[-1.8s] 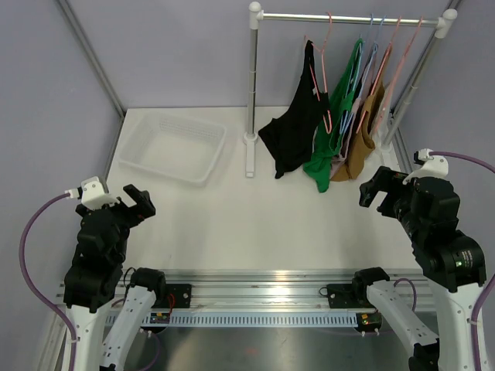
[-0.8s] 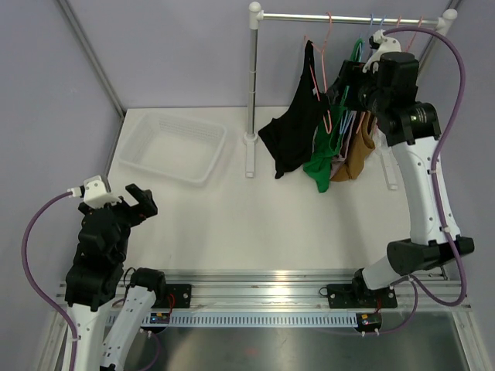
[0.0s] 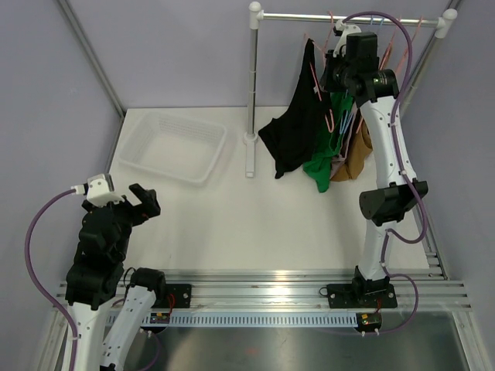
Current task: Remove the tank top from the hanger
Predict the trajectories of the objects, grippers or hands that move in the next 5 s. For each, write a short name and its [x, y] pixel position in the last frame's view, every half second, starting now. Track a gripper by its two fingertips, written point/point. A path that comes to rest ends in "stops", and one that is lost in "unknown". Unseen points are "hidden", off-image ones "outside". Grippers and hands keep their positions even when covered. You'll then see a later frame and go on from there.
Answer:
black tank top: [295, 126] [295, 119] [299, 133] [295, 160] [293, 185] [293, 204] [279, 204] [266, 214] [262, 224] stops
pink wire hanger: [322, 74] [320, 68] [317, 92] [306, 146] [300, 181] [301, 196] [294, 205] [282, 193] [295, 139] [314, 112] [312, 85]
robot's left gripper: [124, 199]/[153, 190] [126, 199]/[156, 190] [128, 198]/[157, 189] [159, 176]/[188, 173] [234, 169]/[264, 178] [248, 163]/[257, 166] [217, 158]/[217, 158] [195, 169]/[195, 169] [228, 207]/[228, 207] [205, 204]/[231, 210] [160, 204]/[189, 208]
robot's right gripper: [322, 82]/[322, 82] [315, 80]/[315, 80] [326, 91]/[326, 91] [309, 156]/[309, 156] [302, 196]/[302, 196] [307, 211]/[307, 211] [306, 219]/[306, 219] [304, 225]/[304, 225] [290, 165]/[290, 165] [320, 122]/[320, 122] [309, 104]/[309, 104]

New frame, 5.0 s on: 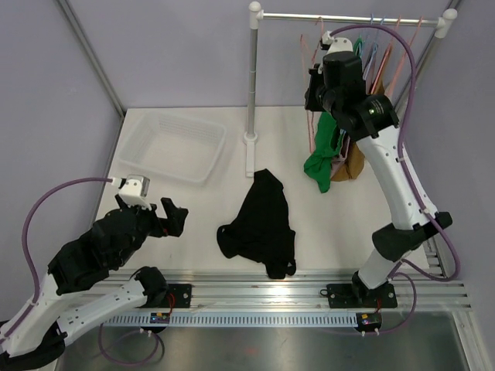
black tank top: [261, 227] [261, 227] [261, 227] [261, 227] [261, 227] [262, 226] [241, 205] [200, 157] [183, 150] stops
pink wire hanger: [312, 82] [310, 72] stops
robot's left gripper: [157, 206]/[186, 209] [139, 209]/[168, 209] [141, 209]/[170, 209] [185, 202]/[215, 206] [244, 220]/[269, 232] [259, 235]/[268, 240] [251, 208]/[252, 208] [187, 131]/[187, 131] [161, 113]/[167, 112] [152, 134]/[182, 127] [159, 197]/[188, 195]
robot's right gripper: [309, 96]/[309, 96] [308, 78]/[308, 78] [300, 85]/[308, 85] [308, 89]/[339, 89] [338, 148]/[368, 144] [326, 178]/[351, 171] [327, 179]/[352, 172] [334, 170]/[362, 167] [336, 162]/[365, 162] [341, 120]/[373, 125] [354, 78]/[371, 80]

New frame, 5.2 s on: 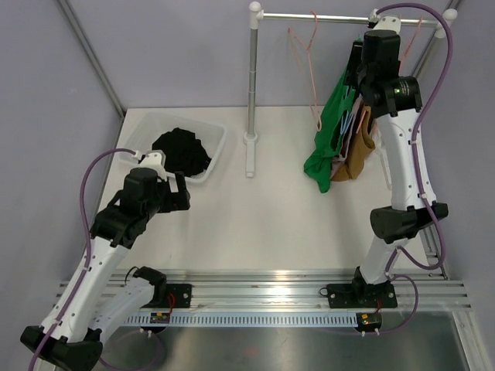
green tank top: [332, 128] [332, 128] [330, 124] [329, 118] [326, 145] [308, 190] [304, 203] [298, 203] [289, 204] [269, 217] [272, 221]
pink wire hanger: [309, 72] [309, 72] [308, 72] [308, 72] [306, 72] [302, 72] [305, 70] [301, 64] [303, 67] [302, 69] [303, 72]
blue wire hanger: [355, 77] [355, 77] [352, 74] [348, 68] [342, 120] [329, 182] [311, 205] [305, 205] [295, 208] [280, 195] [284, 147]
robot's left gripper: [160, 196]/[188, 195] [163, 194]/[191, 194] [164, 194]/[193, 194] [165, 193]/[194, 193] [169, 193]/[196, 192] [228, 174]/[256, 184] [248, 168]/[276, 179] [264, 178]/[271, 181] [224, 172]/[224, 172] [202, 179]/[202, 179] [234, 211]/[234, 211]
robot's right gripper: [353, 73]/[369, 75] [352, 78]/[360, 79] [354, 79]/[354, 79] [352, 72]/[352, 72] [349, 126]/[349, 126] [338, 191]/[338, 191] [317, 211]/[317, 211] [313, 211]/[313, 211] [308, 219]/[308, 219] [296, 207]/[296, 207] [291, 171]/[291, 171]

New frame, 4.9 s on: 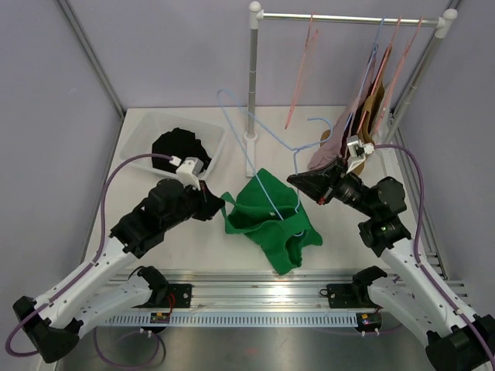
green tank top: [272, 220] [272, 225] [271, 226] [271, 226] [271, 226] [271, 226] [271, 226] [271, 226] [272, 226] [268, 224] [214, 176]
blue wire hanger: [276, 155] [318, 118] [330, 108] [330, 98] [328, 71] [318, 72] stops
robot's left gripper: [224, 202]/[224, 202] [234, 219]/[236, 220] [192, 204]/[220, 210] [170, 209]/[199, 216] [159, 208]/[188, 212] [161, 207]/[190, 209] [168, 204]/[198, 205] [223, 210]/[250, 220] [256, 229]/[279, 242] [263, 232]/[263, 232] [193, 153]/[194, 153]
robot's right gripper: [289, 177]/[289, 177] [318, 144]/[318, 144] [339, 141]/[339, 141] [340, 94]/[340, 94] [330, 77]/[330, 77] [319, 79]/[319, 79] [308, 82]/[335, 84] [336, 101]/[368, 102] [322, 169]/[344, 161] [329, 180]/[350, 168] [328, 179]/[349, 168]

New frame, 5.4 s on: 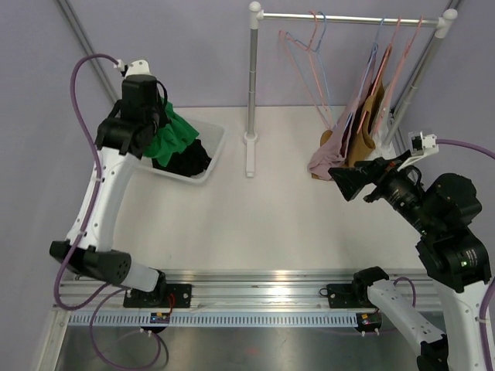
green tank top: [168, 135] [179, 149] [181, 152] stops
mauve tank top: [341, 134] [341, 134] [341, 134] [341, 134] [341, 134] [339, 127] [335, 133] [326, 160] [312, 176] [299, 191] [284, 202]
blue wire hanger: [364, 78] [364, 78] [364, 78] [364, 78] [363, 78] [359, 73] [352, 93] [335, 144] [315, 165] [294, 186] [277, 200]
robot's left gripper: [157, 114]/[157, 114] [150, 115]/[178, 109] [142, 170]/[173, 167] [154, 196]/[182, 194] [159, 193]/[186, 192] [161, 193]/[188, 192] [168, 192]/[194, 194] [193, 187]/[214, 194] [231, 181]/[256, 189] [230, 174]/[250, 179] [228, 175]/[228, 175]
robot's right gripper: [331, 167]/[355, 161] [334, 137]/[362, 141] [353, 98]/[375, 103] [359, 78]/[375, 82] [358, 86]/[360, 86] [356, 85]/[356, 85] [357, 91]/[357, 91] [346, 168]/[346, 168] [310, 209]/[310, 209] [288, 212]/[288, 212] [287, 210]/[287, 210]

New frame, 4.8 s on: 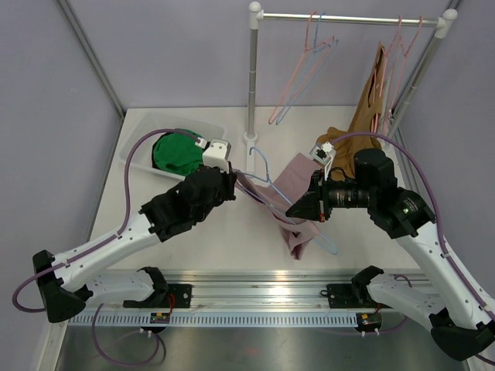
mauve tank top: [289, 202] [273, 205] [257, 220] [263, 227] stops
pink wire hanger: [302, 70] [306, 72] [307, 72] [308, 70] [310, 70] [312, 70] [313, 70] stops
blue wire hanger: [309, 70] [316, 73] [315, 72] [317, 71] [318, 71] stops
blue wire hanger: [281, 200] [271, 200] [271, 187] [290, 119] [292, 101] [294, 83] [296, 68] [296, 70] [295, 71] [302, 69] [306, 68]
robot's left gripper: [233, 175]/[235, 175] [187, 172]/[187, 172] [202, 181]/[203, 181] [240, 218]/[241, 218] [195, 197]/[222, 205] [171, 204]/[200, 212] [171, 202]/[199, 209] [171, 201]/[200, 208] [174, 201]/[203, 206] [218, 214]/[245, 223] [246, 235]/[268, 247]
robot's right gripper: [287, 212]/[287, 212] [287, 217]/[287, 217] [286, 210]/[286, 210] [297, 153]/[297, 153] [312, 130]/[312, 130] [304, 109]/[304, 109] [299, 79]/[299, 79] [295, 84]/[296, 84] [293, 77]/[317, 79] [322, 136]/[347, 132] [313, 177]/[334, 172]

